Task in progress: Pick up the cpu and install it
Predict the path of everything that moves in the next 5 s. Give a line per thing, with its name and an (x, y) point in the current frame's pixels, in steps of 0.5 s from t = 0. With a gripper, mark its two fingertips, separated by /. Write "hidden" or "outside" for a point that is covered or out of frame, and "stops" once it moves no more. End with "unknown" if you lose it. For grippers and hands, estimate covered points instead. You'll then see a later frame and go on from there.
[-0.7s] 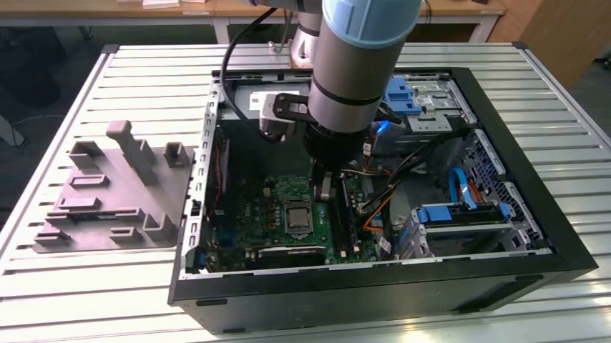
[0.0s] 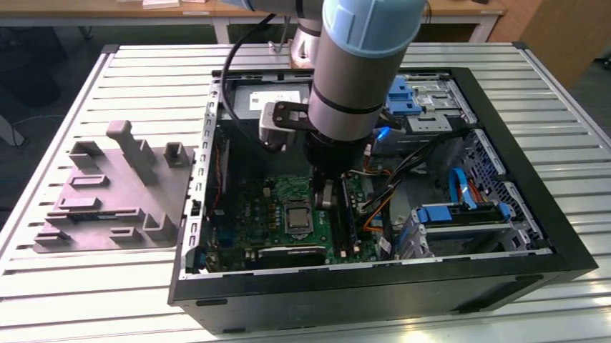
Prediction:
gripper: (322, 206)/(322, 206) (322, 208)/(322, 209) (322, 213)/(322, 214) (323, 217)/(323, 217) (323, 220)/(323, 220) (323, 221)/(323, 222) (323, 222)/(323, 223) stops

